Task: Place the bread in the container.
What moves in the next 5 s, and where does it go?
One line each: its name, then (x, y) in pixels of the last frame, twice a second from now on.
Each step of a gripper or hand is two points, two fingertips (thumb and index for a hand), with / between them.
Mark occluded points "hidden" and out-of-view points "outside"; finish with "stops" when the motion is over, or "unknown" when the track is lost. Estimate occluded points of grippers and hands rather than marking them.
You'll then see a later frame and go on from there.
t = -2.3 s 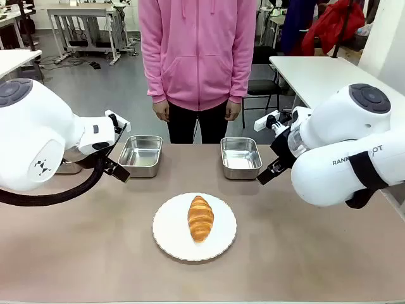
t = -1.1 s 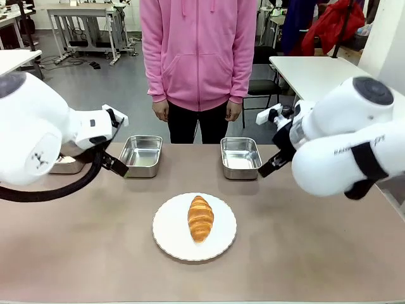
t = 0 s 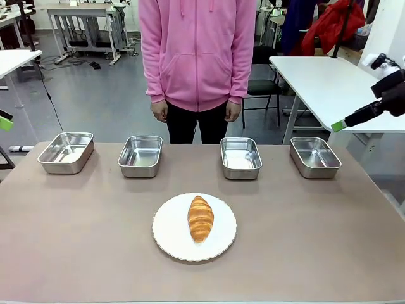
robot's left gripper: (12, 128)/(13, 120) (14, 129)/(14, 120) (6, 125)/(6, 115) outside outside outside outside stops
robot's right gripper: (347, 123)/(334, 129) (348, 124)/(334, 130) (360, 120)/(348, 125) (376, 115)/(368, 117) (377, 112)/(371, 113) (377, 107)/(369, 108) (374, 107)/(366, 109) stops

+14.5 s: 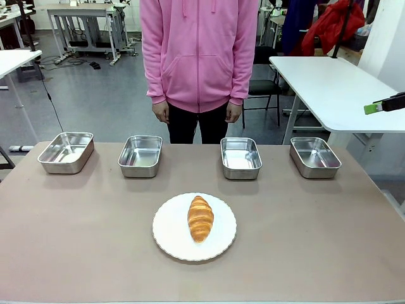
hand on the left: (168, 119)/(168, 123) (168, 119)/(168, 123) (168, 119)/(168, 123) (168, 119)/(169, 123) (168, 119)/(169, 123) (168, 119)/(169, 123) (171, 118)/(172, 123) (178, 118)/(178, 123) (184, 118)/(185, 123) (175, 119)/(175, 123) (164, 120)/(164, 124)
hand on the right: (227, 118)/(227, 121) (228, 118)/(227, 121) (228, 118)/(227, 121) (228, 118)/(227, 121) (228, 118)/(227, 121) (229, 123)/(233, 126) (230, 127)/(238, 132) (231, 127)/(238, 134) (232, 127)/(237, 137) stops
robot's right gripper: (374, 107)/(366, 110) (374, 107)/(366, 110) (374, 107)/(366, 110) (374, 107)/(366, 110) (374, 107)/(366, 110) (374, 107)/(366, 110) (374, 107)/(366, 110) (374, 107)/(366, 110) (374, 107)/(366, 110) (374, 107)/(366, 110) (345, 98)/(330, 100)

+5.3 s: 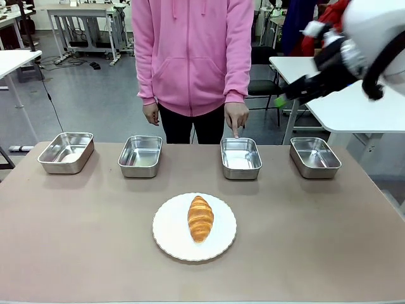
golden croissant: (201, 219) (201, 219) (201, 219) (201, 219) (201, 219) (201, 219) (201, 219) (201, 219) (201, 219) (201, 218) (201, 208)
robot's right gripper: (299, 104)/(277, 104) (236, 148)/(206, 146) (233, 178)/(201, 179) (235, 175)/(203, 176) (224, 191)/(191, 192) (220, 205)/(187, 204) (215, 217)/(184, 215) (213, 222)/(184, 221) (209, 222)/(191, 222) (207, 221)/(193, 221) (207, 216)/(194, 215)

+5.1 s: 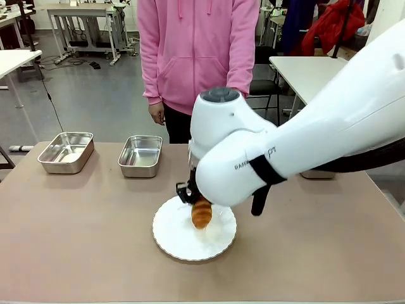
golden croissant: (201, 206) (223, 154) (242, 143) (245, 148) (243, 149) (242, 151) (239, 157) (236, 160) stops
hand on the right: (230, 127)/(237, 137) (230, 127)/(237, 137) (229, 126)/(236, 137) (229, 126)/(236, 137) (229, 126)/(236, 136) (229, 125)/(236, 136) (229, 125)/(236, 135) (228, 124)/(235, 133) (227, 122)/(233, 129) (226, 121)/(231, 125) (227, 118)/(227, 122)
robot's right gripper: (207, 209)/(193, 208) (225, 154)/(211, 154) (248, 144)/(236, 145) (247, 150)/(236, 151) (244, 151)/(234, 151) (248, 150)/(231, 150) (252, 148)/(228, 149) (252, 149)/(228, 149) (252, 149)/(228, 149) (253, 141)/(229, 141) (279, 141)/(249, 143)

